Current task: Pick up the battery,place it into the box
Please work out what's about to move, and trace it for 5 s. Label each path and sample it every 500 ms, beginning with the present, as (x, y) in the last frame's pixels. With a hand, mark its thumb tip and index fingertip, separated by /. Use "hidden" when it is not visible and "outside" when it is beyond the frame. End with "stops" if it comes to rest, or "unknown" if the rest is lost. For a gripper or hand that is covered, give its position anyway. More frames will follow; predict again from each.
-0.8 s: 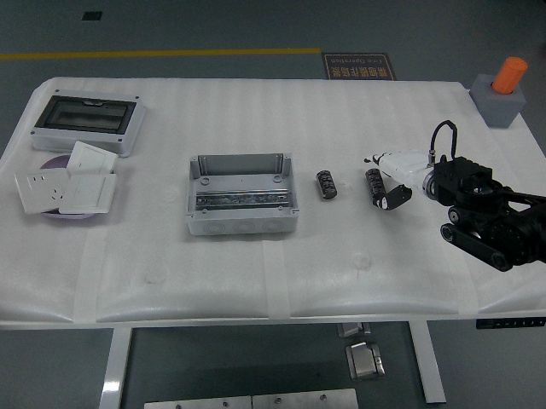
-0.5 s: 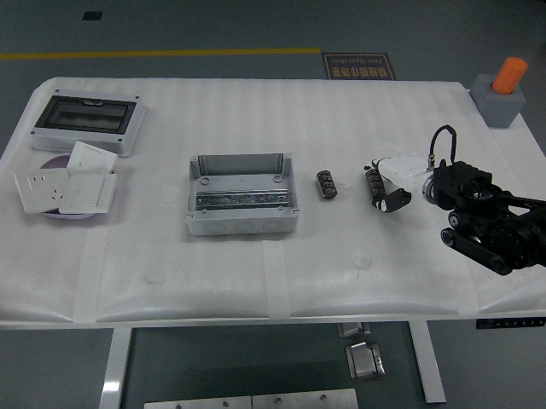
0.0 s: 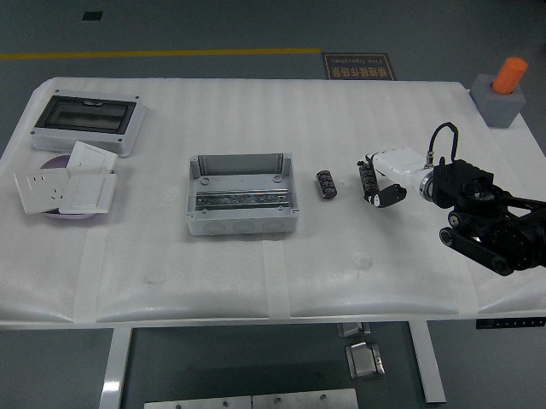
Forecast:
black cylindrical battery: (369, 180) (304, 150) (278, 180) (264, 201) (266, 204) stops
black cylindrical battery: (326, 185) (326, 185) (326, 185) (326, 185) (326, 185) (325, 185) (325, 185) (326, 186) (327, 189) (325, 184) (307, 158)
white and black robot hand: (365, 198)/(358, 164) (297, 169)/(294, 129) (271, 193)/(268, 138) (277, 204)/(276, 143) (312, 203)/(313, 146) (318, 209)/(317, 158) (321, 210)/(318, 168) (324, 207)/(321, 170) (325, 204)/(322, 171) (329, 199)/(321, 167) (311, 175)/(303, 141)

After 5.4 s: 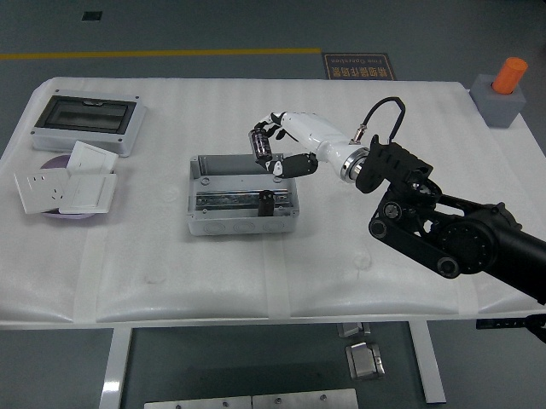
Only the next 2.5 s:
black cylindrical battery: (260, 146) (248, 199) (240, 214) stops
white and black robot hand: (264, 165)/(255, 127) (257, 161)/(266, 103) (299, 127)/(321, 61) (385, 86)/(424, 28) (456, 62)/(509, 17) (463, 63)/(522, 10)

